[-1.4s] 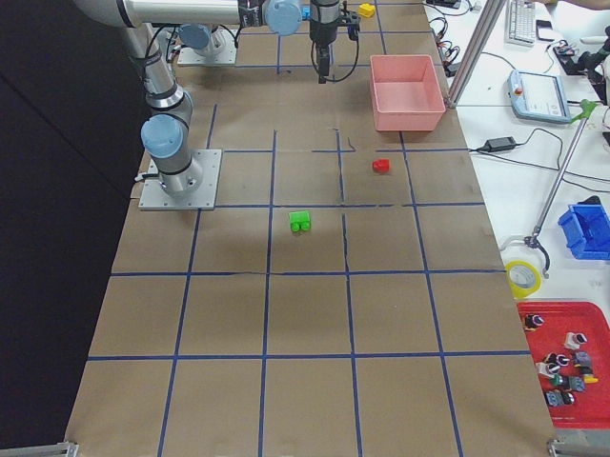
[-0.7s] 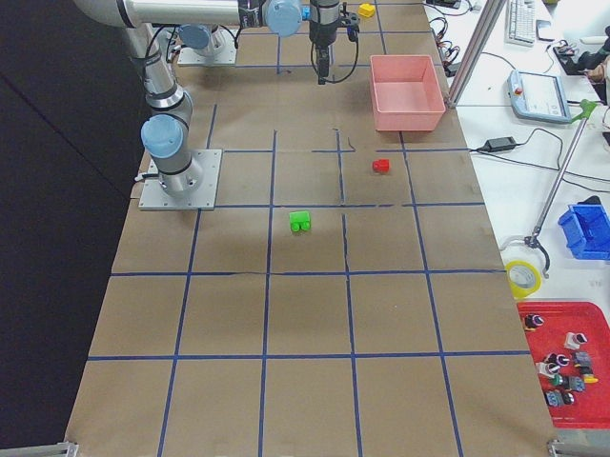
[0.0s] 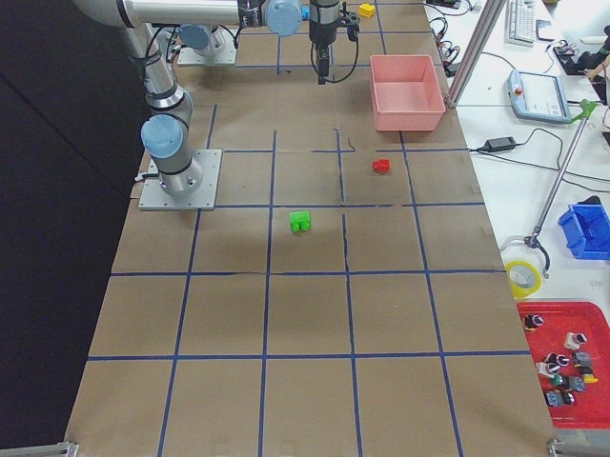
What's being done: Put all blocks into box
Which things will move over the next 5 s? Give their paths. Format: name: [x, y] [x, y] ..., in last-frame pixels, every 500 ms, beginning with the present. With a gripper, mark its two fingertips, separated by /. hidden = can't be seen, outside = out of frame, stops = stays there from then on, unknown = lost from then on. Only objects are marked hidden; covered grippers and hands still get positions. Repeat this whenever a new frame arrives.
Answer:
robot's left gripper: outside outside outside outside outside outside [311, 1]/[309, 9] [311, 9]/[308, 17] [310, 11]/[307, 19] [309, 14]/[308, 19] [313, 7]/[311, 13]
robot's right gripper: [320, 65]/[322, 84] [320, 66]/[322, 85] [328, 85]/[333, 105] [327, 123]/[334, 146] [313, 168]/[314, 192] [304, 188]/[302, 212] [302, 199]/[300, 222] [300, 205]/[299, 227] [298, 208]/[296, 230] stops

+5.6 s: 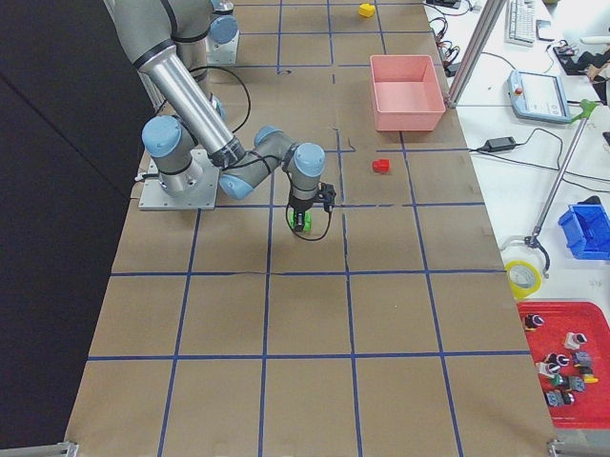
green block: [300, 221] [310, 207] [321, 192] [336, 173] [360, 143] [370, 123] [380, 103] [387, 96] [391, 99] stops
blue block: hidden hidden hidden [398, 30] [398, 65] [399, 72] [399, 79] stops
robot's left gripper: outside outside outside [404, 31]/[410, 37] [402, 65]/[408, 72] [405, 64]/[411, 72] [406, 26]/[415, 35] outside/[406, 0] outside outside outside
robot's right gripper: [295, 216]/[295, 231] [298, 214]/[298, 229] [306, 198]/[306, 214] [331, 169]/[331, 185] [357, 138]/[358, 152] [365, 116]/[365, 130] [372, 103]/[372, 117] [391, 79]/[391, 93] [401, 65]/[400, 79] [404, 58]/[403, 78] [401, 67]/[403, 87]

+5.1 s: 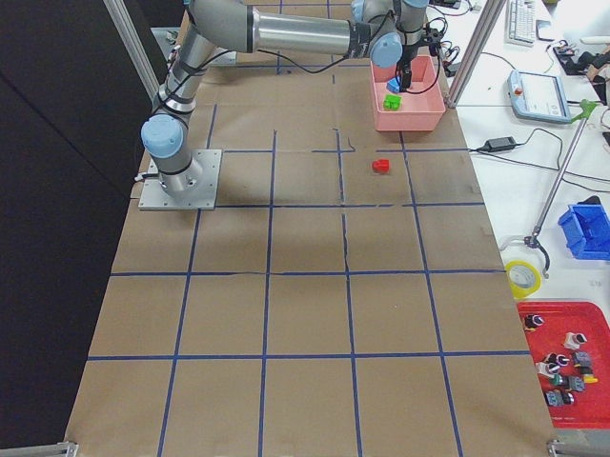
red block: [381, 166] [381, 166] [381, 166] [381, 166] [381, 166] [381, 166] [380, 166] [379, 151] [376, 140] [373, 130] [369, 119]
yellow block: hidden hidden [367, 10] [367, 10] [367, 10] hidden hidden hidden hidden hidden [408, 69]
robot's left gripper: outside outside [374, 6]/[365, 13] [369, 9]/[361, 16] [369, 10]/[362, 16] [370, 7]/[365, 12] outside outside [404, 9]/[405, 16] [401, 45]/[406, 52] [400, 65]/[405, 73]
robot's right gripper: [399, 73]/[402, 93] [393, 110]/[396, 129] [388, 136]/[390, 155] [383, 147]/[384, 165] [382, 153]/[383, 172] [384, 158]/[384, 175] [383, 164]/[383, 171] [383, 151]/[384, 158] [380, 137]/[380, 145] [377, 124]/[378, 131] [374, 118]/[374, 125]

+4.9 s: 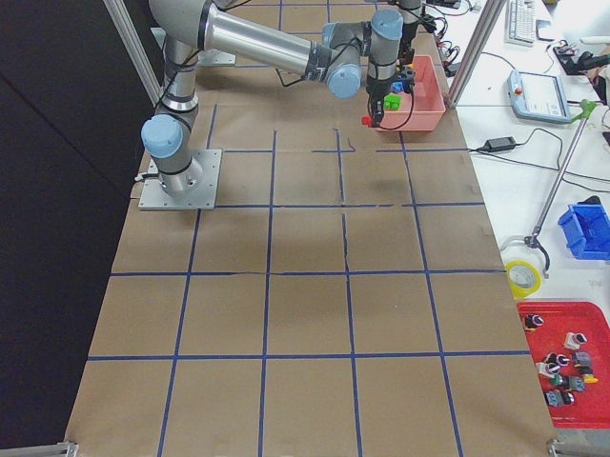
red block: [370, 121] [367, 105] [366, 87] [369, 73] [382, 68] [392, 64] hidden hidden [380, 90] stops
yellow block: [407, 65] [413, 95] stops
robot's left gripper: [400, 65]/[405, 72] [400, 56]/[409, 67] [388, 26]/[394, 37] outside/[361, 8] outside outside stops
robot's right gripper: [374, 119]/[374, 127] [372, 106]/[371, 113] [371, 86]/[370, 93] [371, 71]/[369, 79] [390, 66]/[389, 74] [398, 64]/[396, 72] [401, 63]/[398, 77] [401, 60]/[398, 79] [397, 56]/[394, 75] [365, 50]/[363, 67] [323, 62]/[321, 80]

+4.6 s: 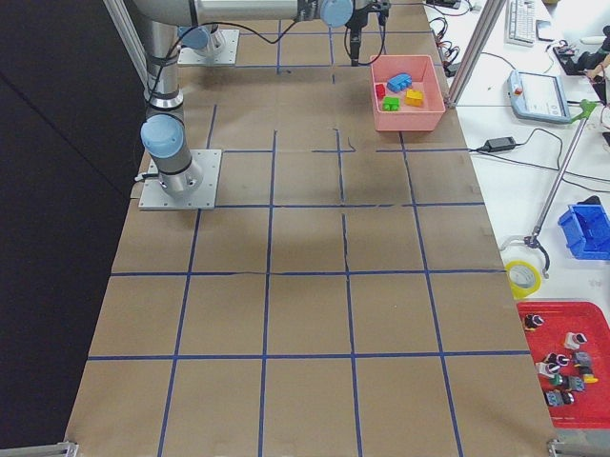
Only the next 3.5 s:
robot's right gripper: [356, 50]/[355, 67] [317, 65]/[315, 83] [294, 59]/[292, 77] [309, 46]/[306, 64] [306, 56]/[304, 74] stops

